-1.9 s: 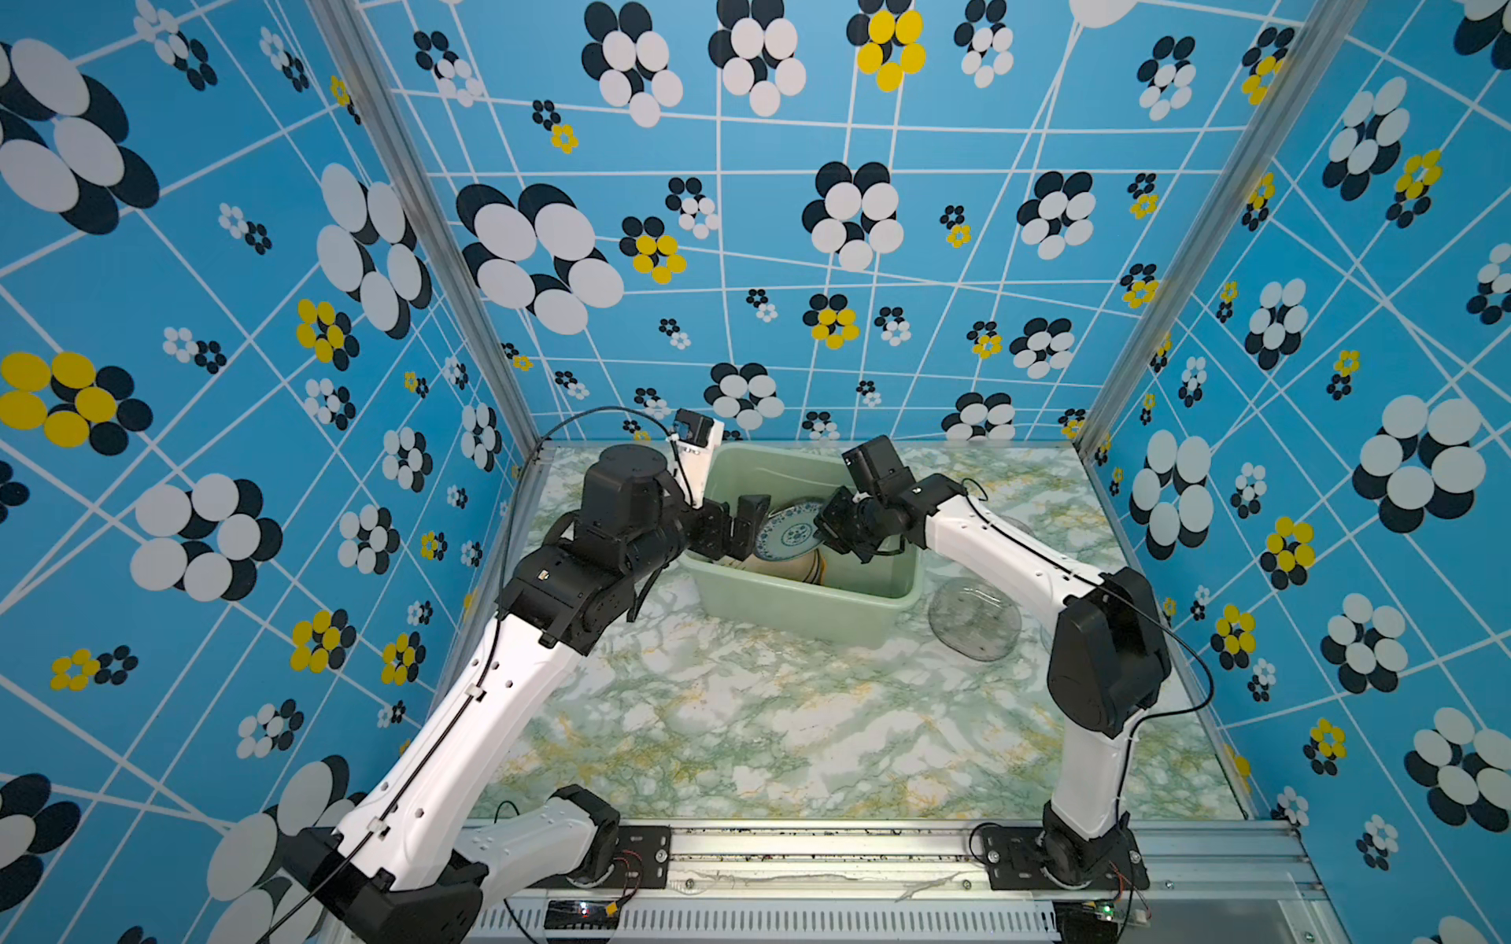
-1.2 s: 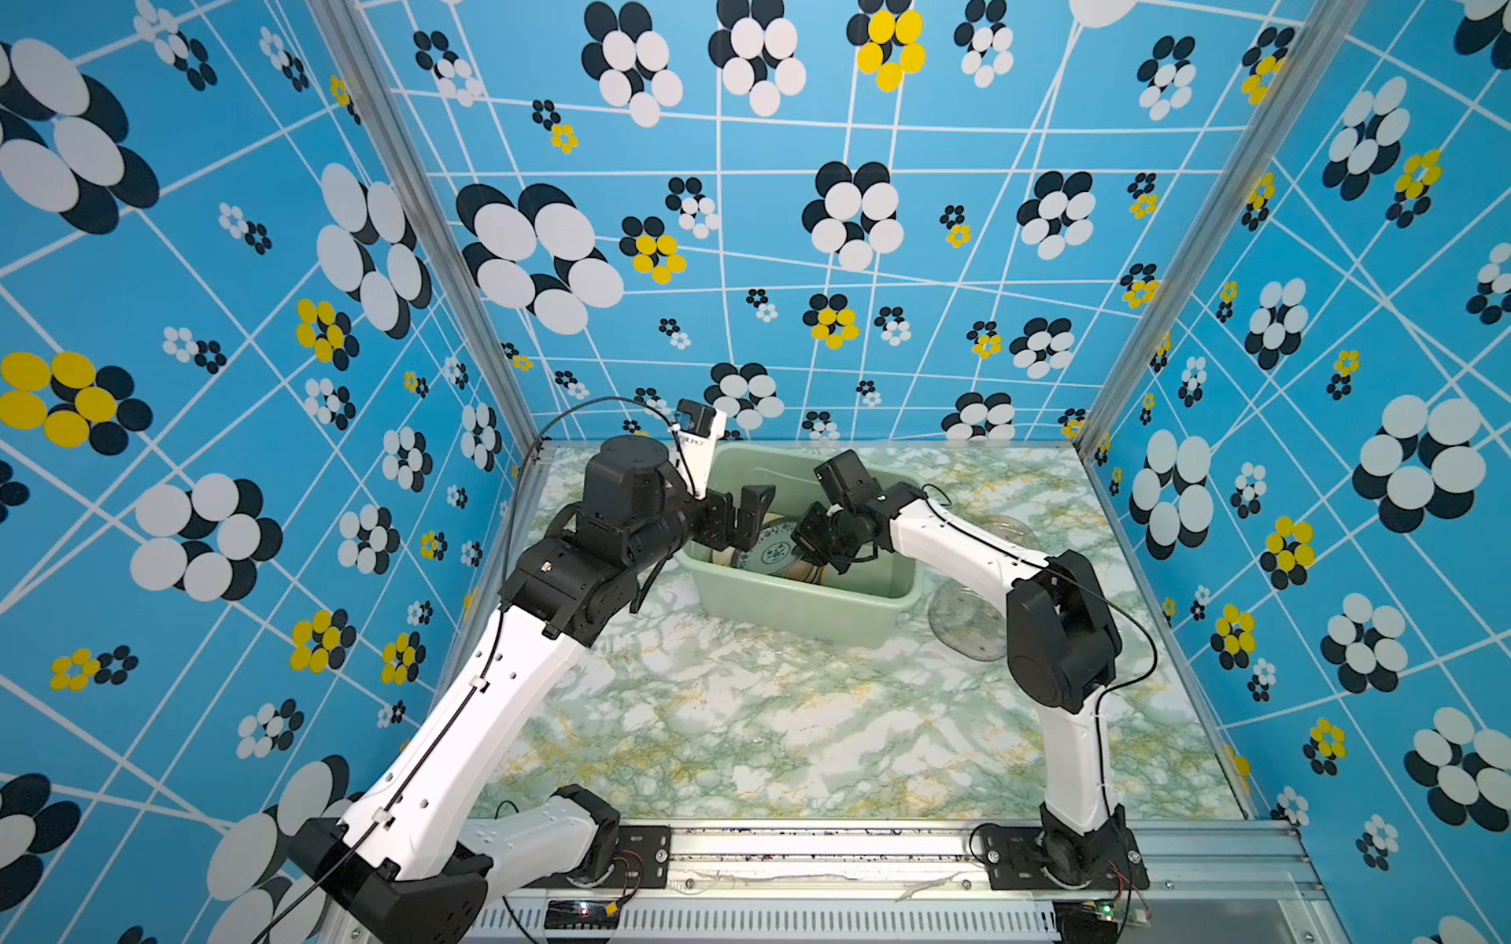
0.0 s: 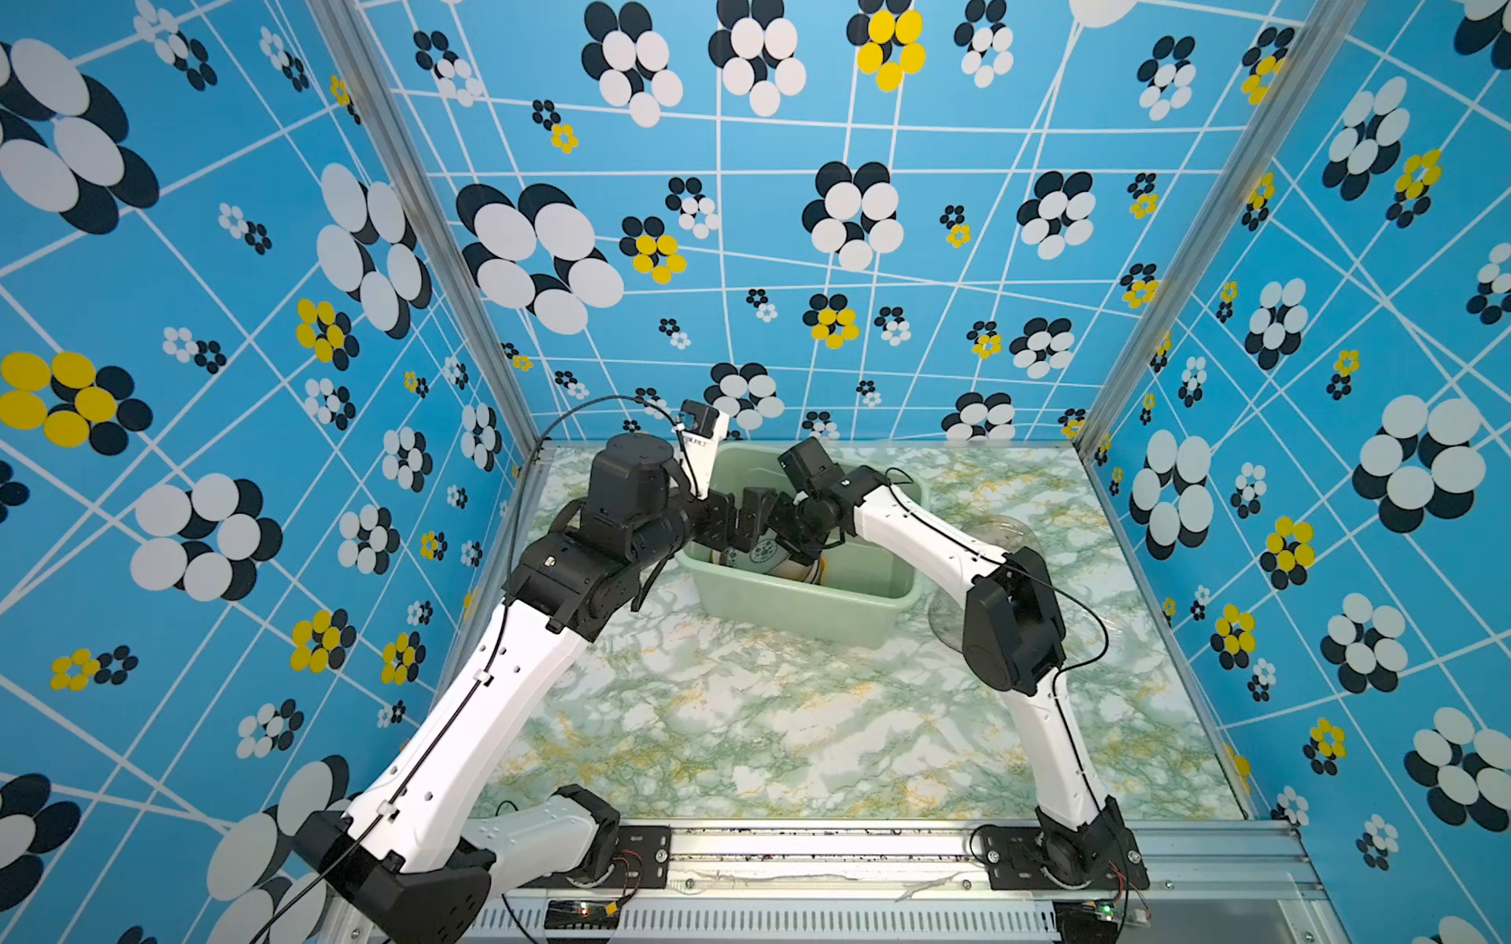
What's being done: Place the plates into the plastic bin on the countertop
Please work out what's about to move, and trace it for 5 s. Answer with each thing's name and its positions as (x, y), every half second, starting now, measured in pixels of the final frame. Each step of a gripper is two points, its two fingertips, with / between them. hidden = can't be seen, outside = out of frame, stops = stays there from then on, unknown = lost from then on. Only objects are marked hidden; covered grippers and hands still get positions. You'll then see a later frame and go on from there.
robot's left gripper: (709, 469)/(773, 492) (692, 467)/(760, 490) (682, 466)/(752, 489) (689, 468)/(758, 489) (686, 467)/(755, 488) (684, 468)/(753, 489) (773, 495)/(831, 536) (943, 577)/(987, 640) (992, 584)/(1043, 634) (1002, 601)/(1053, 644) (997, 604)/(1049, 646)
robot's right gripper: (753, 532)/(782, 553) (758, 536)/(797, 559) (759, 547)/(799, 565) (758, 531)/(804, 542) (764, 544)/(810, 552) (771, 499)/(819, 505) (928, 509)/(973, 534) (1068, 607)/(1102, 654) (1118, 644)/(1149, 692) (1114, 643)/(1139, 676) (1112, 657)/(1125, 672)

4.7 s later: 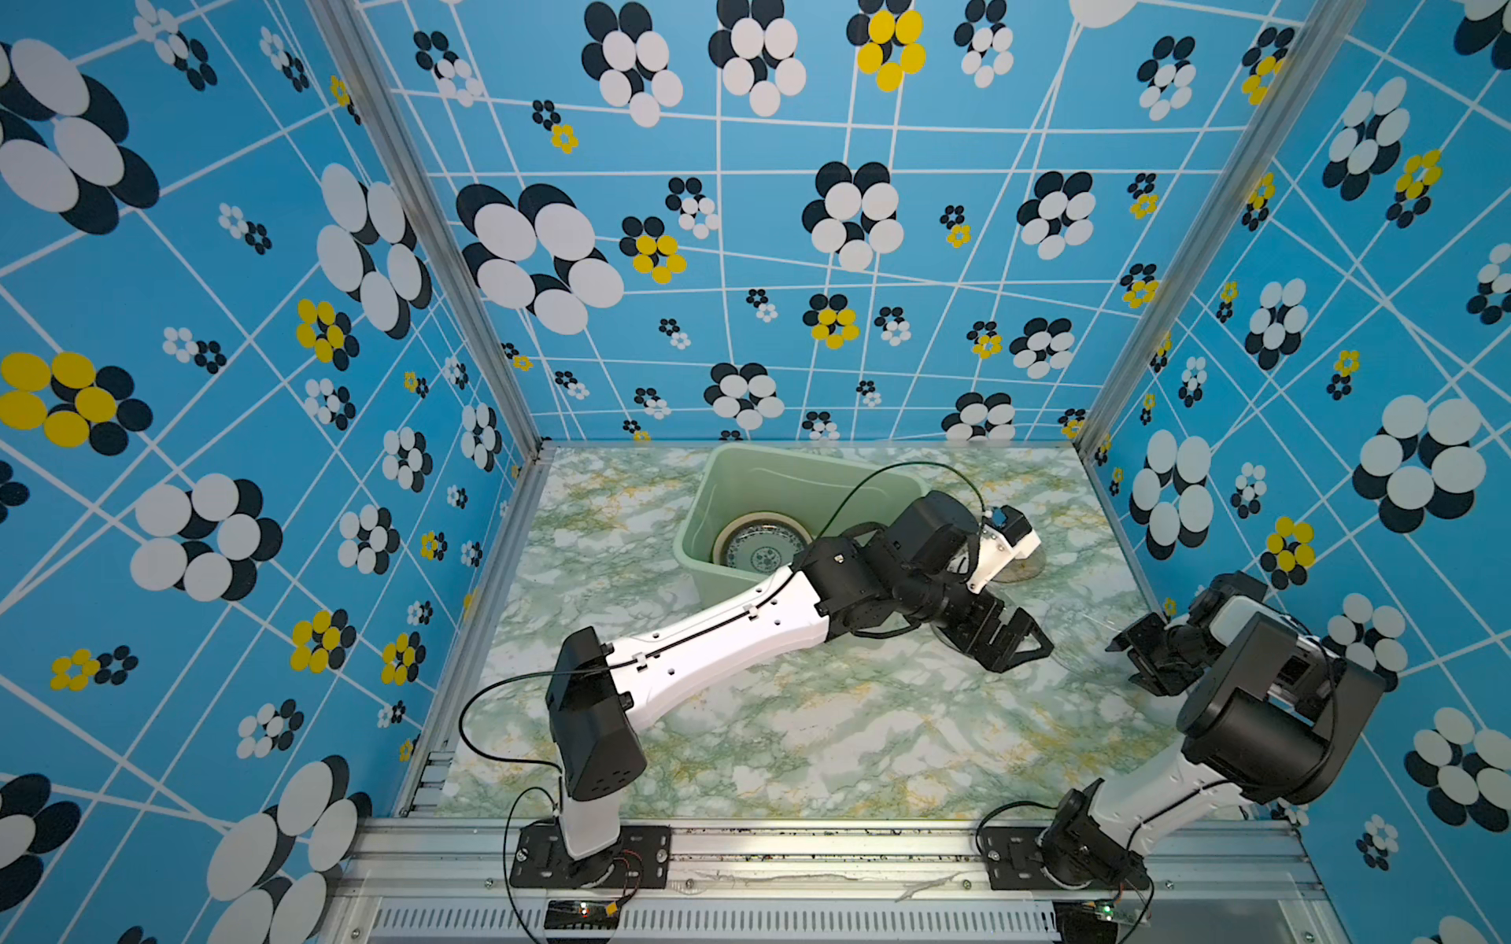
clear glass plate: (1088, 637) (1088, 637) (1091, 632) (1087, 598) (1036, 549) (941, 531) (846, 512) (781, 509) (772, 523) (770, 535) (767, 543)
robot's left gripper: (1000, 602)/(1051, 644) (992, 606)/(1044, 649) (971, 609)/(1022, 655) (920, 568)/(974, 621) (816, 518)/(873, 553) (735, 503)/(796, 522) stops
robot's right gripper: (1109, 649)/(1130, 677) (1118, 663)/(1124, 671) (1135, 662)/(1136, 664) (1133, 653)/(1134, 654) (1073, 528)/(1074, 529) (908, 489)/(909, 489) (847, 515)/(848, 515) (812, 520)/(813, 520) (801, 521)/(802, 521) (811, 558)/(812, 559) (803, 550)/(803, 550)

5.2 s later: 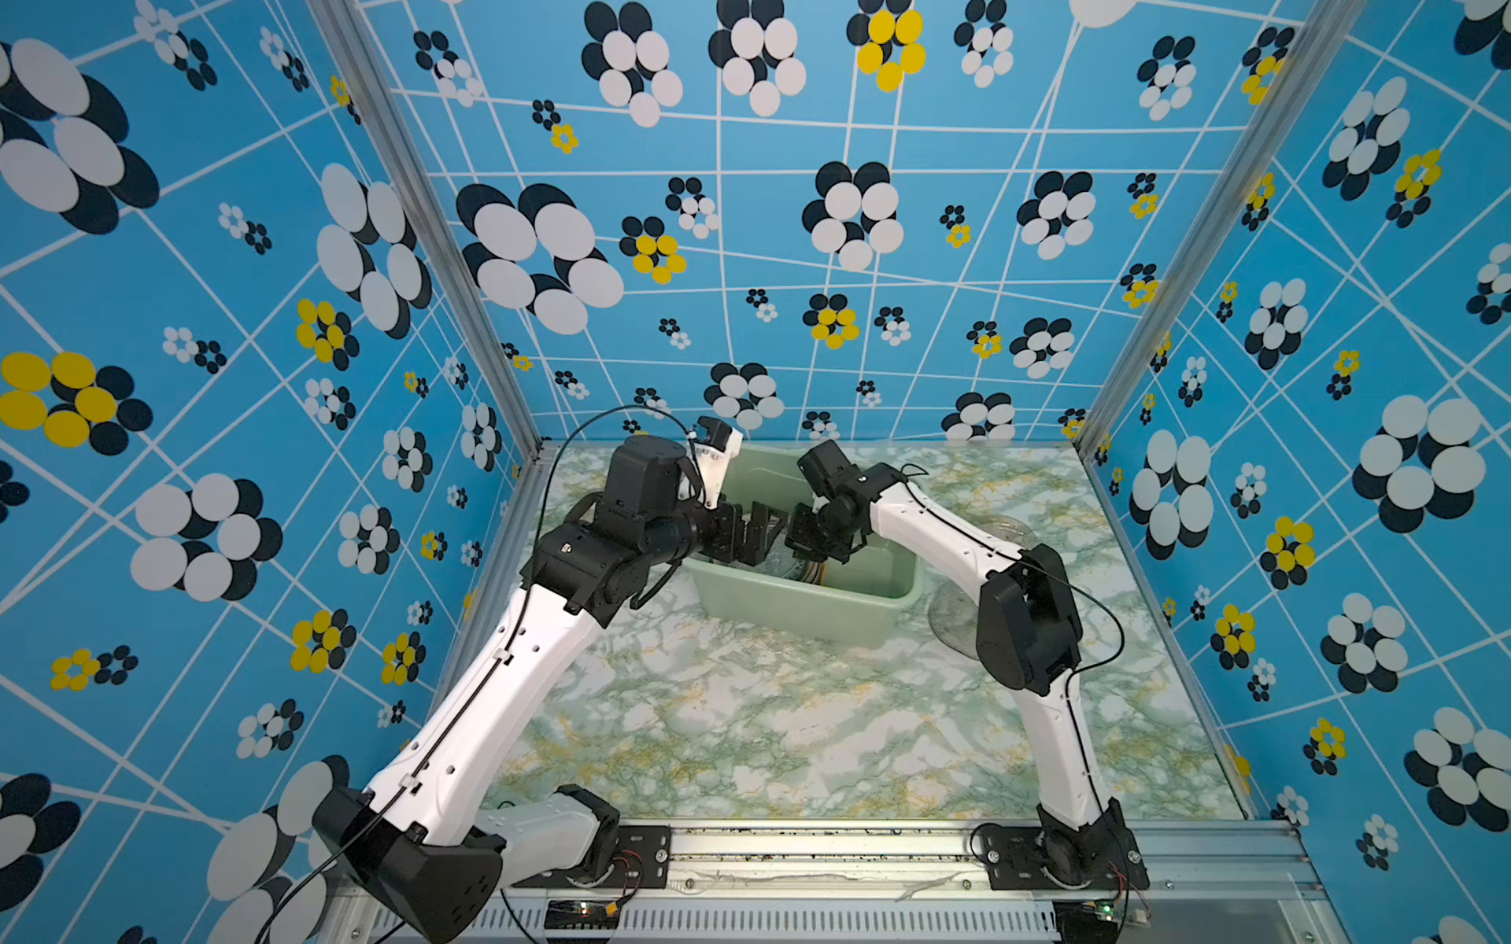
grey glass plate: (973, 618) (973, 618) (973, 618) (973, 618) (973, 618) (973, 618) (973, 618) (989, 599) (1016, 567) (985, 494) (840, 497)
robot's left gripper: (728, 497)/(786, 516) (724, 499)/(783, 517) (720, 502)/(779, 519) (707, 505)/(768, 524) (826, 552)/(871, 616) (940, 610)/(979, 683) (971, 604)/(1026, 663) (967, 603)/(1025, 660) (908, 554)/(972, 607) (749, 498)/(815, 512) (681, 511)/(739, 498)
robot's right gripper: (795, 553)/(796, 554) (785, 558)/(798, 565) (785, 534)/(807, 544) (814, 491)/(841, 503) (984, 542)/(1011, 563) (1017, 607)/(1049, 639) (1003, 630)/(1021, 646) (1009, 641)/(1010, 642) (1042, 628)/(1043, 629) (1036, 517)/(1037, 518) (877, 499)/(878, 500)

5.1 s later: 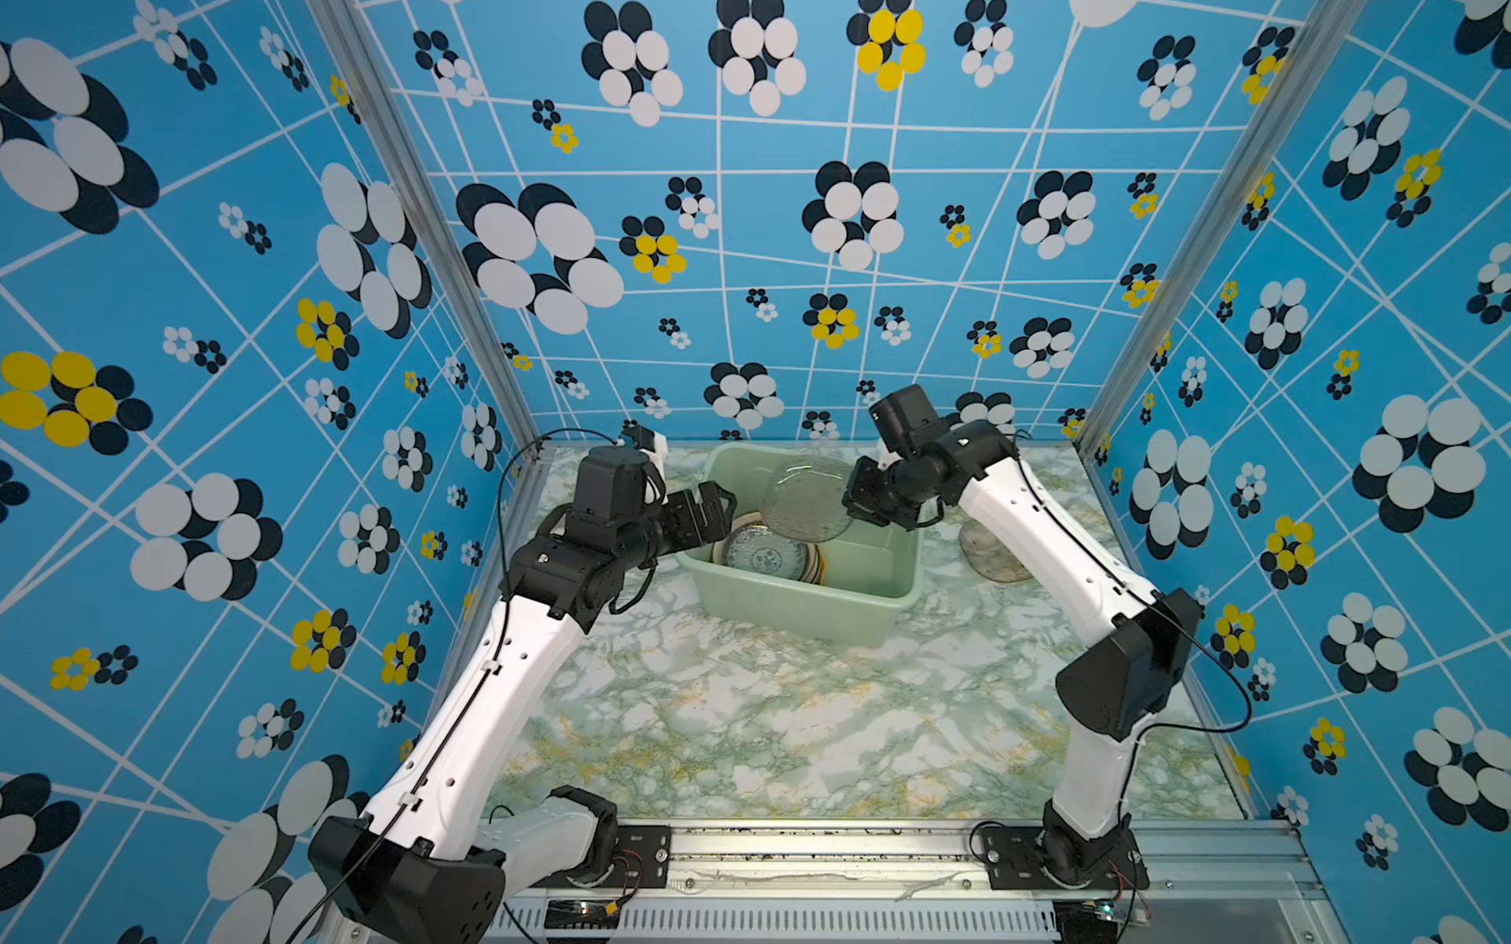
grey glass plate: (807, 503) (765, 533) (763, 545) (763, 548) (763, 548) hidden hidden (763, 548) stops
robot's left gripper: (677, 512)/(734, 497) (687, 505)/(742, 490) (688, 506)/(742, 491) (688, 505)/(742, 490) (684, 492)/(740, 479) (755, 479)/(817, 509) (915, 524)/(970, 576) (987, 578)/(1036, 627) (1002, 581)/(1055, 625) stops
robot's right gripper: (850, 511)/(851, 511) (804, 534)/(806, 535) (799, 559)/(800, 559) (793, 557)/(804, 562) (786, 534)/(814, 547) (869, 463)/(897, 480) (1014, 511)/(1036, 537) (1027, 564)/(1045, 594) (1012, 573)/(1025, 600) (1012, 570)/(1017, 581) (1019, 577)/(1020, 578)

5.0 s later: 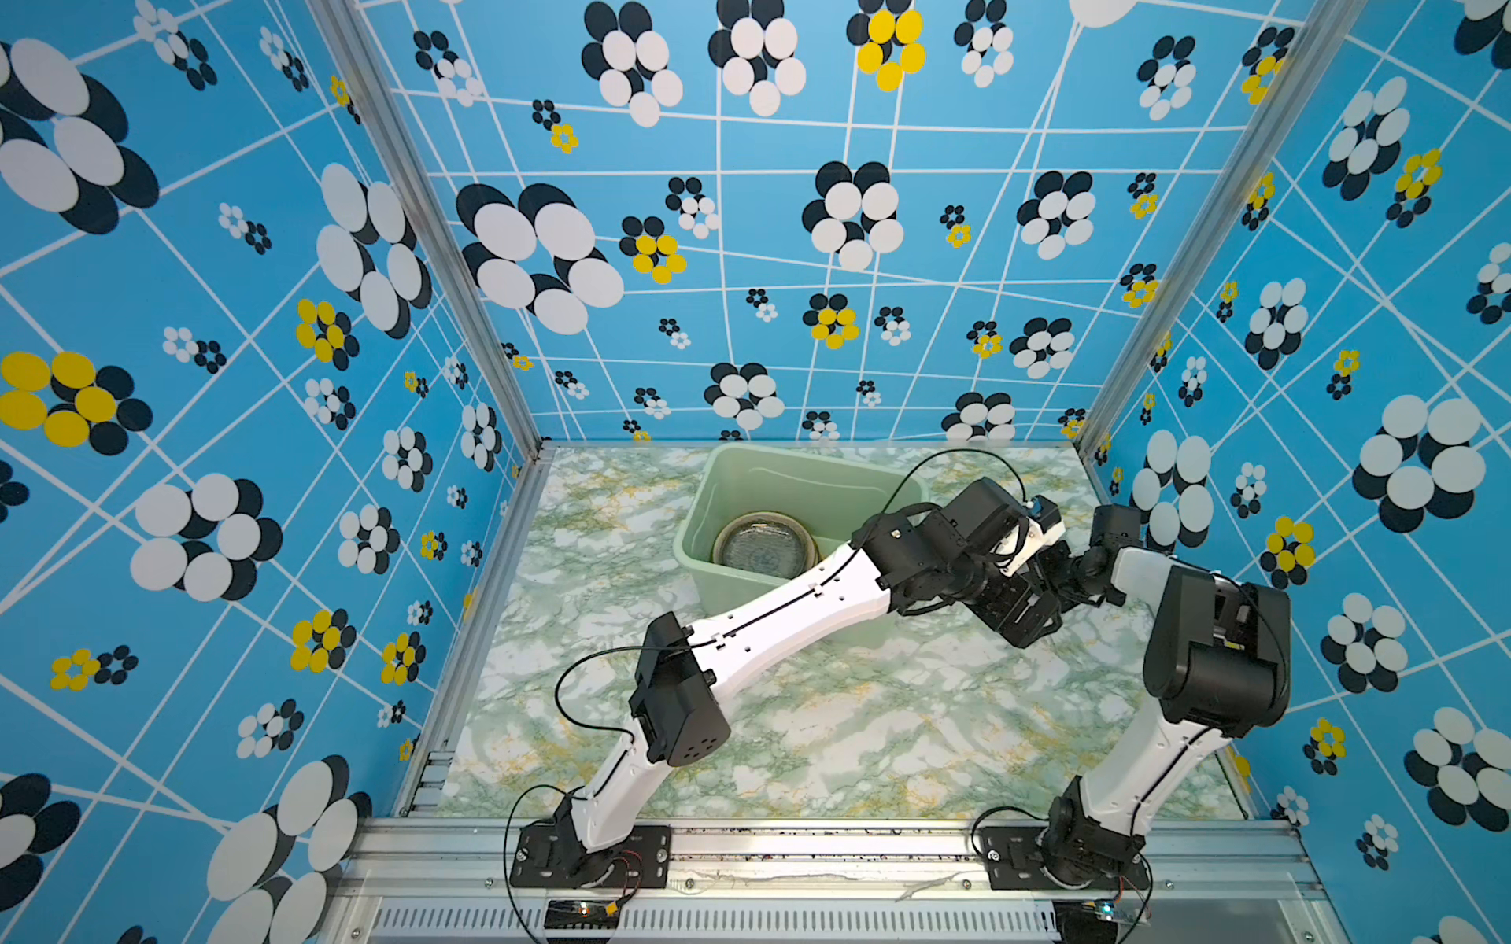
brown glass plate: hidden hidden hidden (793, 509) (760, 539) stops
robot's left gripper: (1005, 577)/(1059, 620) (983, 523)/(1043, 576) (732, 490)/(797, 513) (643, 531)/(711, 543) (645, 530)/(712, 539) (644, 528)/(711, 537) (638, 530)/(706, 538) (631, 533)/(700, 541) (531, 544)/(602, 526) (533, 600)/(592, 577) (562, 577)/(615, 561)
robot's right gripper: (1019, 577)/(1020, 578) (1051, 534)/(1052, 535) (950, 495)/(951, 496) (833, 513)/(834, 513) (791, 545)/(792, 545) (786, 546)/(794, 550) (788, 545)/(801, 550) (795, 513)/(814, 521) (912, 402)/(944, 411) (1040, 542)/(1091, 555) (1008, 567)/(1052, 575)

